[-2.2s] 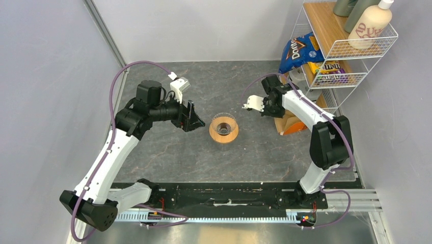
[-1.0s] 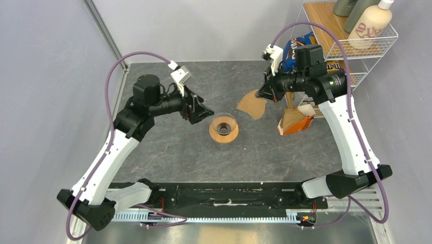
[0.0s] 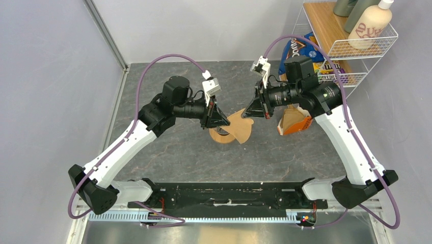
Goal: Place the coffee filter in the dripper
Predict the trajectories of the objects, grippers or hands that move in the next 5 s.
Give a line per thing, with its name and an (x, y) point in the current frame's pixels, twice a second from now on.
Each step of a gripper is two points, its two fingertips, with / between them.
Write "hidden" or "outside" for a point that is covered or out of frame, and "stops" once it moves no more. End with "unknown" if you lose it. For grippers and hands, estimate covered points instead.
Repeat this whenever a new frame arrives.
brown paper coffee filter: (239, 126) (238, 118) (237, 122) (236, 126) (235, 130) (234, 131) (234, 129) (233, 129) (233, 127) (245, 107) (239, 96)
robot's left gripper: (230, 122)/(230, 123) (229, 117)/(229, 117) (229, 129)/(229, 129) (226, 129)/(226, 137) (228, 127)/(228, 129) (230, 133)/(230, 133) (228, 131)/(227, 140) (227, 135)/(227, 136) (225, 131)/(225, 141) (201, 105)/(207, 110) (210, 98)/(211, 92)
robot's right gripper: (242, 115)/(242, 115) (242, 130)/(246, 121) (240, 124)/(240, 124) (240, 126)/(240, 126) (239, 130)/(239, 130) (236, 129)/(236, 129) (236, 130)/(236, 130) (237, 130)/(237, 130) (235, 128)/(235, 128) (252, 108)/(252, 108) (249, 96)/(249, 96)

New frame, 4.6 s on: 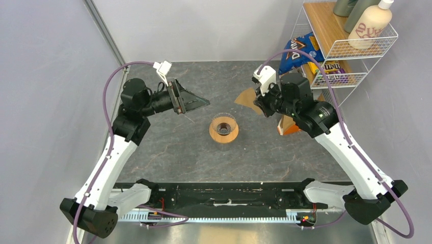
brown paper coffee filter: (249, 100) (236, 95) (229, 97) (225, 100) (226, 102) (227, 103) (227, 108) (226, 133) (230, 138) (233, 129) (228, 110)
robot's left gripper: (204, 102)/(209, 102) (213, 97)/(213, 90) (221, 94)/(222, 85) (225, 89)/(225, 88) (222, 100)/(223, 92) (222, 98)/(222, 98) (220, 109)/(220, 109) (218, 143)/(218, 143) (223, 143)/(223, 143) (197, 100)/(204, 117) (196, 111)/(200, 128)
robot's right gripper: (254, 102)/(254, 102) (245, 94)/(245, 94) (233, 94)/(233, 94) (228, 99)/(228, 99) (233, 100)/(233, 100) (226, 104)/(226, 104) (244, 119)/(253, 96) (242, 152)/(245, 130) (232, 142)/(232, 142) (241, 130)/(241, 130) (245, 115)/(245, 115)

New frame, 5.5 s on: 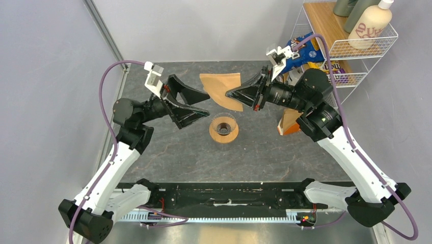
brown paper coffee filter: (223, 90) (220, 85) (216, 84) (220, 104) (224, 123) (223, 126) (226, 135) (226, 141) (226, 145) stops
robot's left gripper: (210, 96)/(209, 111) (210, 88)/(208, 96) (212, 83)/(211, 86) (216, 105)/(216, 105) (220, 123)/(220, 123) (216, 122)/(216, 128) (202, 129)/(201, 137) (212, 138)/(211, 144) (214, 141)/(214, 141) stops
robot's right gripper: (227, 92)/(227, 92) (222, 84)/(222, 84) (220, 85)/(220, 85) (230, 114)/(237, 95) (230, 132)/(230, 113) (225, 130)/(225, 130) (233, 137)/(233, 137) (233, 144)/(233, 144) stops

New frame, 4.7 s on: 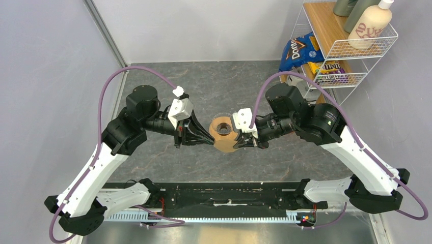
robot's left gripper: (215, 141)/(214, 142) (214, 145)/(214, 145) (216, 146)/(216, 146) (215, 145)/(213, 152) (217, 143)/(217, 144) (217, 141)/(217, 141) (216, 139)/(216, 145) (214, 140)/(213, 146) (216, 142)/(216, 146) stops
robot's right gripper: (233, 146)/(233, 146) (233, 147)/(233, 147) (233, 149)/(233, 149) (232, 150)/(232, 150) (227, 144)/(227, 144) (225, 140)/(225, 135) (226, 138)/(226, 138) (226, 142)/(226, 142) (227, 146)/(227, 146) stops

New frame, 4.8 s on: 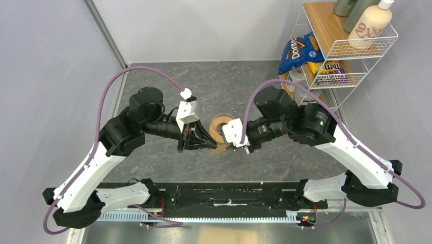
brown paper coffee filter: (220, 148) (219, 144) (219, 144) (220, 144) (221, 143) (219, 142) (218, 141) (218, 140) (218, 136) stops
robot's left gripper: (217, 145)/(217, 146) (218, 142)/(217, 144) (220, 141)/(220, 141) (221, 136)/(221, 136) (219, 138)/(219, 138) (219, 134)/(219, 139) (216, 134)/(216, 143) (217, 135)/(218, 141) (220, 136)/(220, 136) (220, 133)/(220, 133) (221, 133)/(221, 134)
robot's right gripper: (226, 148)/(226, 148) (225, 148)/(225, 148) (224, 147)/(224, 147) (224, 140)/(223, 134) (229, 140)/(229, 137) (226, 140)/(226, 140) (226, 139)/(226, 139) (224, 141)/(224, 141) (225, 139)/(225, 134) (229, 137)/(229, 137) (225, 138)/(225, 138)

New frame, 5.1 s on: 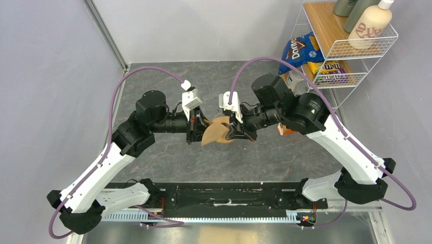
brown paper coffee filter: (217, 133) (209, 92) (210, 82) (209, 79) (211, 78) (211, 80) (214, 80) (216, 80) (215, 81) (215, 83) (214, 85)
robot's left gripper: (221, 133)/(221, 133) (215, 98)/(215, 98) (214, 82)/(214, 82) (214, 79)/(214, 79) (216, 80)/(216, 80) (216, 80)/(216, 80) (216, 81)/(216, 81) (215, 82)/(217, 81) (209, 79)/(214, 76) (210, 81)/(214, 79) (212, 82)/(212, 82)
robot's right gripper: (225, 138)/(225, 138) (233, 110)/(243, 94) (222, 91)/(237, 75) (215, 89)/(229, 74) (216, 86)/(228, 74) (216, 81)/(231, 70) (217, 79)/(228, 72) (224, 76)/(224, 76) (219, 82)/(219, 82) (219, 81)/(219, 81) (223, 79)/(223, 79)

